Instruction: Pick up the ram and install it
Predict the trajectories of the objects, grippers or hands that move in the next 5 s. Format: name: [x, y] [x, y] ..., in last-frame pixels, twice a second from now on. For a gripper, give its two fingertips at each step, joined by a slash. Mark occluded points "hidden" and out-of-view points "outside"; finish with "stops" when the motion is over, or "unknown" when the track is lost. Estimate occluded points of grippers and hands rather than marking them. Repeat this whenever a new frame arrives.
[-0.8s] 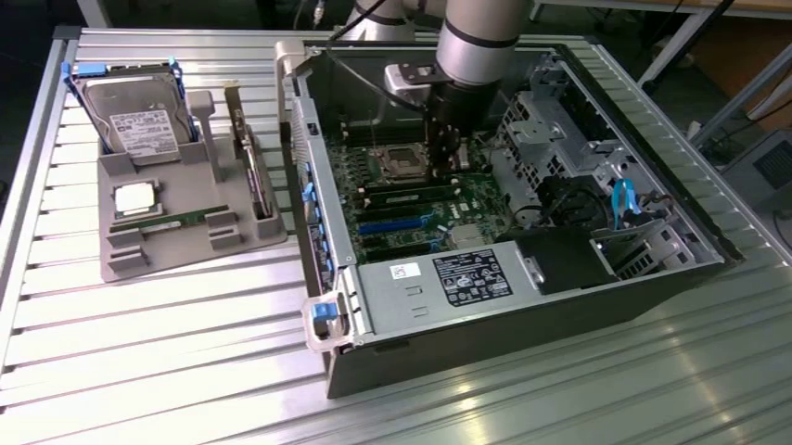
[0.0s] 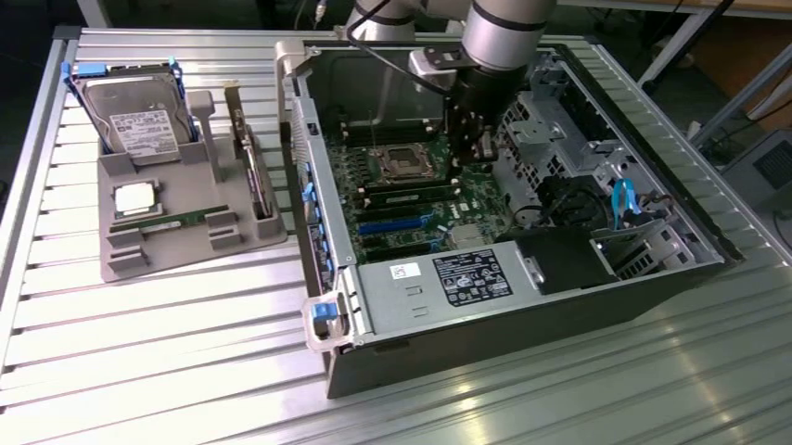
black robot gripper: [454, 169]/[459, 167] [471, 158]/[476, 157] [480, 150]/[485, 149] [484, 146]/[489, 145] [484, 146]/[488, 145] [483, 147]/[487, 145] [481, 148]/[485, 145] [480, 148]/[482, 145] [479, 148]/[479, 145] stops

